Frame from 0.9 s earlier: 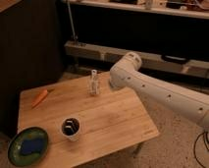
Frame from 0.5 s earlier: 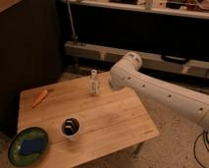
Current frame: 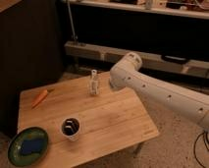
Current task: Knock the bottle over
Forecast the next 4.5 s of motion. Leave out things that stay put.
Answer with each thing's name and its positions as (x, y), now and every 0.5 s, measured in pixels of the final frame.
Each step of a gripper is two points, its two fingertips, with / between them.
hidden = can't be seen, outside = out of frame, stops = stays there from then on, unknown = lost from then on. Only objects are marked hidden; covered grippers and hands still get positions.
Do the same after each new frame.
robot's right gripper: (114, 89)/(112, 90) (114, 89)/(112, 90) (114, 84)/(112, 86) (120, 73)/(118, 73) (116, 74)/(114, 74) (108, 74)/(107, 75) (102, 73)/(100, 74) (101, 69)/(99, 70) (102, 66)/(101, 68) (97, 70)/(96, 71)

